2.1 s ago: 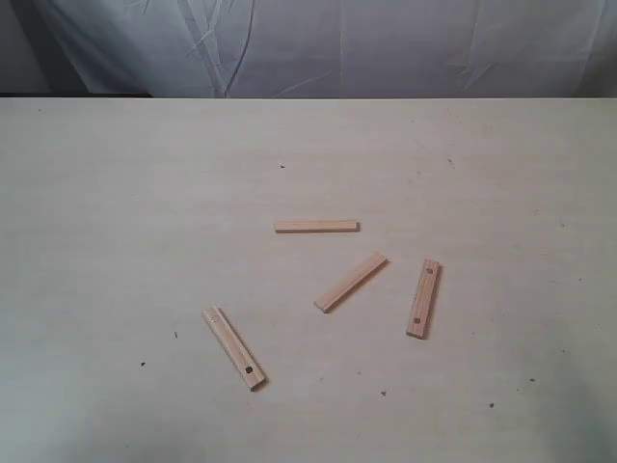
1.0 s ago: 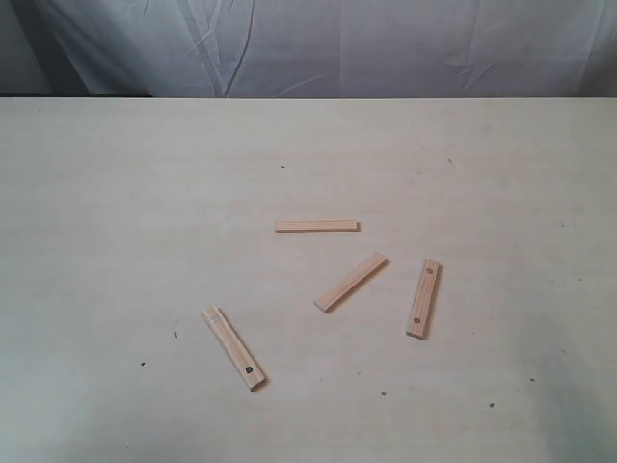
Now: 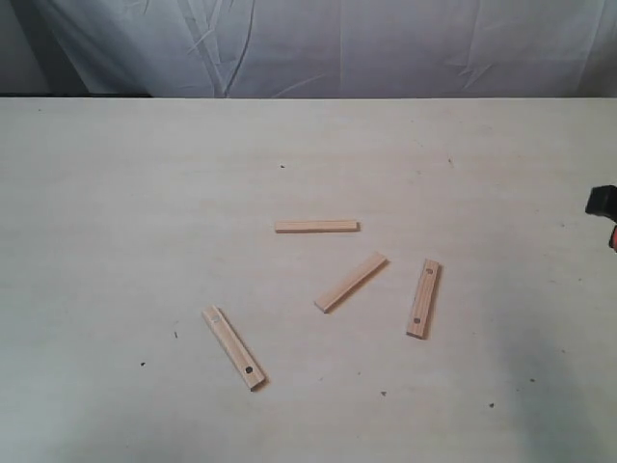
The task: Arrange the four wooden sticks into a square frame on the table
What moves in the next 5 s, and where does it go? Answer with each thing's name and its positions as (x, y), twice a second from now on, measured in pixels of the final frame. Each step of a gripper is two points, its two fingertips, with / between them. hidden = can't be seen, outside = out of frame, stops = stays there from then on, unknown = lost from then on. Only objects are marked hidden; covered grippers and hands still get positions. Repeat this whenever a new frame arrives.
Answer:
plain wooden stick: (351, 283) (351, 283) (351, 283) (351, 283) (329, 269) (302, 252) (291, 248) stops
robot's right gripper: outside (439, 228)/(439, 228) (339, 249)/(342, 250) (344, 264)/(373, 287) (344, 286)/(358, 298) (282, 242)/(299, 246) (284, 252)/(301, 254) (283, 252)/(301, 254) (328, 214)/(368, 216) (409, 255)/(452, 262) (400, 267)/(440, 276)

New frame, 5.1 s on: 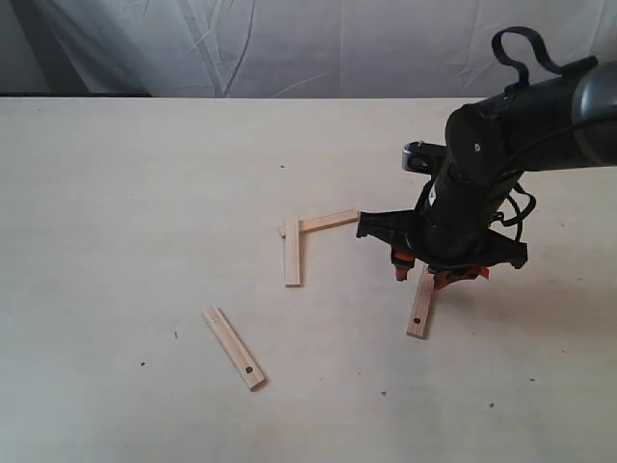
wooden stick with two dots: (423, 298) (423, 298) (420, 290) (406, 266) (365, 229) (361, 234) (357, 239) stops
wooden stick with two dots: (234, 348) (234, 348) (234, 348) (234, 348) (234, 348) (234, 348) (234, 348) (234, 348) (234, 348) (245, 334) (259, 317)
robot's left gripper: outside outside outside (109, 209)/(110, 209) (151, 232)/(152, 232) (154, 222)/(154, 222) (229, 253)/(230, 253) (240, 330)/(240, 330) (246, 314)/(215, 343) (245, 334)/(213, 359) (261, 305)/(249, 323)
robot's right gripper: (400, 275)/(440, 284) (404, 294)/(443, 302) (418, 305)/(438, 308) (393, 253)/(412, 251) (354, 230)/(370, 228) (335, 240)/(365, 239) (475, 193)/(478, 193) (519, 182)/(519, 182) (498, 175)/(499, 175) (493, 170)/(494, 171) (476, 162)/(476, 162)

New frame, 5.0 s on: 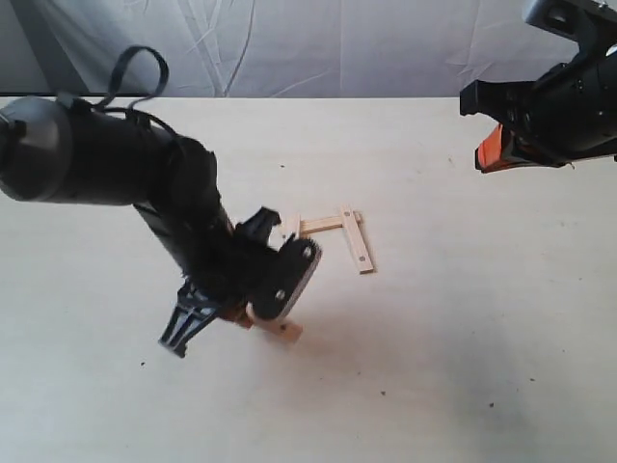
wooden stick with two dots: (357, 240) (357, 240) (358, 235) (359, 227) (355, 233) stops
wooden stick with two dots: (259, 317) (311, 237) (328, 255) (334, 254) (323, 259) stops
robot's left gripper: (261, 305)/(249, 323) (308, 231)/(306, 251) (326, 253)/(326, 271) (329, 254)/(330, 271) (316, 236)/(322, 252) (314, 257)/(319, 272) (315, 254)/(321, 270) (222, 198)/(223, 199) (252, 252)/(252, 252) (278, 262)/(279, 262) (282, 258)/(282, 258)
robot's right gripper: (476, 162)/(476, 162) (479, 150)/(480, 150) (476, 148)/(476, 148) (476, 148)/(476, 148) (473, 146)/(473, 146) (472, 146)/(473, 146) (472, 145)/(473, 146) (423, 182)/(423, 182) (393, 216)/(393, 216) (392, 241)/(392, 241) (379, 247)/(380, 247)

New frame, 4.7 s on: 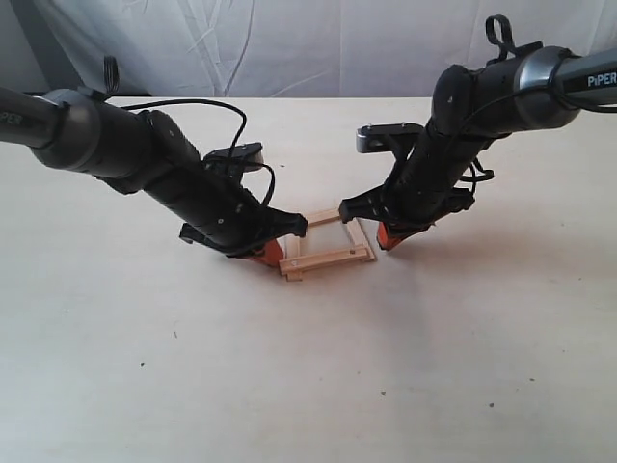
robot's left gripper: (280, 261)/(281, 261) (279, 257)/(280, 257) (270, 259)/(270, 259) (271, 256)/(272, 256) (271, 256)/(272, 256) (270, 250)/(270, 250) (269, 246)/(269, 246) (239, 213)/(240, 213) (262, 272)/(262, 272) (275, 282)/(275, 282) (275, 278)/(275, 278)
robot's right gripper: (383, 246)/(384, 246) (378, 243)/(379, 243) (372, 246)/(372, 246) (363, 253)/(364, 253) (370, 245)/(370, 245) (362, 280)/(363, 280) (360, 269)/(360, 269) (392, 205)/(392, 205) (353, 176)/(353, 176) (358, 198)/(358, 198) (351, 198)/(351, 198)

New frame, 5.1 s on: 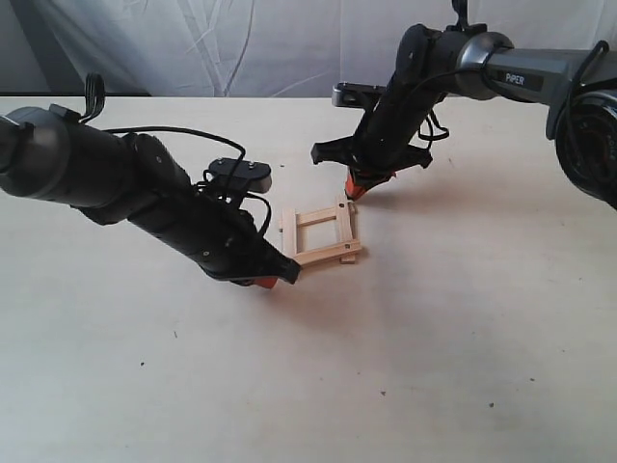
robot's left gripper: (275, 281)/(275, 281) (283, 290)/(283, 290) (283, 288)/(284, 288) (283, 288)/(284, 288) (283, 286)/(283, 287) (223, 238)/(223, 239) (137, 242)/(137, 242) (81, 227)/(81, 227) stops
robot's right gripper: (350, 194)/(350, 194) (350, 194)/(350, 194) (350, 197)/(351, 197) (349, 203)/(349, 203) (345, 208)/(346, 208) (411, 157)/(412, 157) (535, 201)/(536, 201) outside outside outside outside

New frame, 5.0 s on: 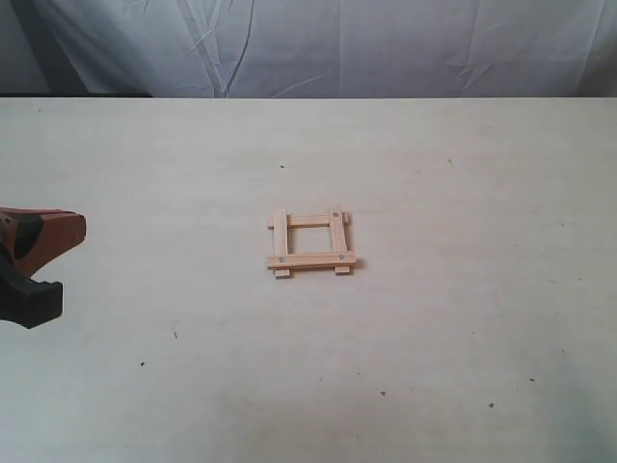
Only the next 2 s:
robot's left gripper: (80, 227)/(81, 227) (34, 228)/(35, 228) outside outside outside

